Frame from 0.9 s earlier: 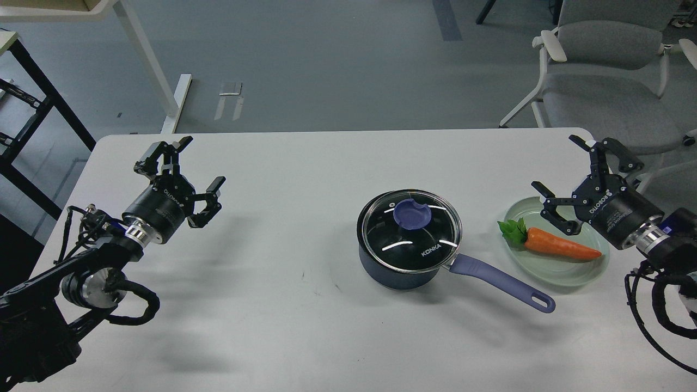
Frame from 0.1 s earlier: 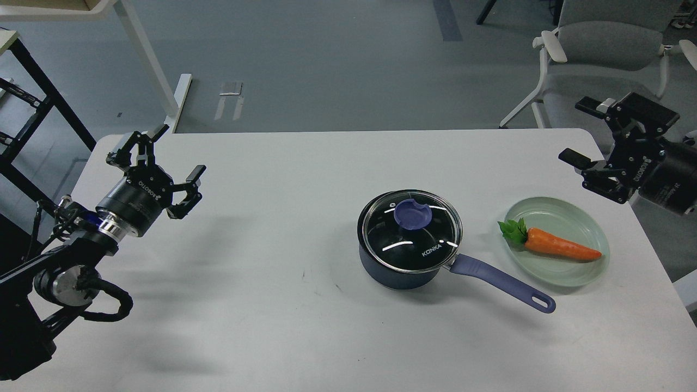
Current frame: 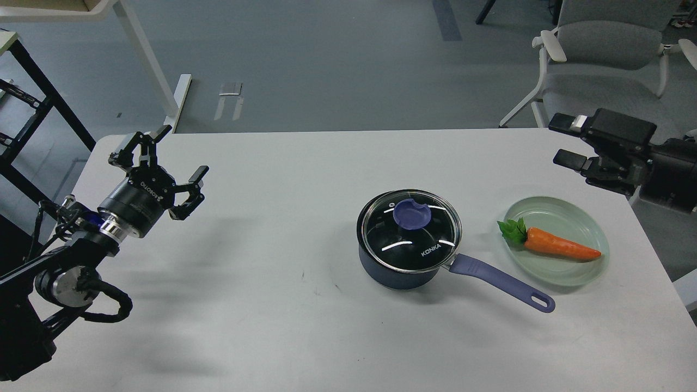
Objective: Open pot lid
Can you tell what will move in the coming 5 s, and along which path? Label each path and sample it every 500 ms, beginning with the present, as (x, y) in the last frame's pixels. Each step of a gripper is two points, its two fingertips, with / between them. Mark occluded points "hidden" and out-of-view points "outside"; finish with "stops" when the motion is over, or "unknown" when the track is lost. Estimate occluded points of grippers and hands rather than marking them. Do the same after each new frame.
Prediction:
robot's left gripper: (170, 129)/(204, 166) (175, 129)/(208, 167) (177, 129)/(209, 168) (180, 129)/(211, 168) (182, 130)/(212, 169) (224, 131)/(233, 168) (368, 172)/(342, 148) (418, 225)/(400, 182) (426, 237)/(409, 194) (431, 238)/(413, 197) (432, 227)/(425, 210)
robot's right gripper: (554, 120)/(557, 153) (507, 250)/(533, 224) (491, 305)/(509, 269) (493, 309)/(504, 284) (499, 300)/(506, 284) (504, 297)/(510, 284) stops

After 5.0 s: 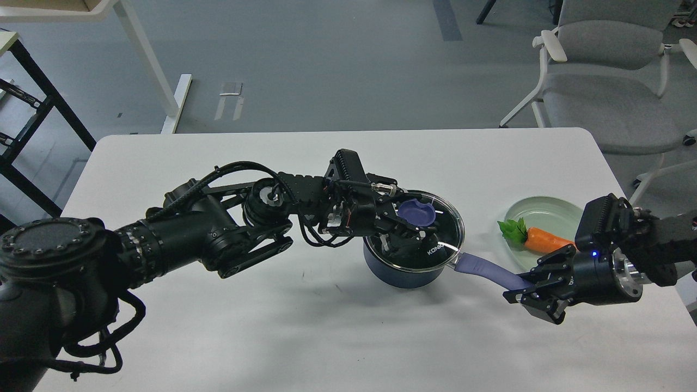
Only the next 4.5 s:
glass lid with blue knob: (415, 229) (404, 205) (330, 225) (257, 245) (215, 261) stops
robot's left gripper: (432, 227)/(425, 210) (412, 198)/(405, 181) (276, 198)/(267, 183) (237, 243)/(227, 228) (228, 260)/(214, 238) (236, 259)/(213, 225) (228, 176)/(207, 189) (191, 107)/(200, 149) (164, 93)/(188, 137) unknown
robot's right gripper: (507, 298)/(514, 284) (510, 298)/(516, 284) (508, 297)/(515, 282) (507, 297)/(514, 283) (507, 297)/(514, 283) (507, 297)/(514, 283) (505, 304)/(523, 269) (506, 207)/(532, 194) (576, 72)/(566, 117) unknown

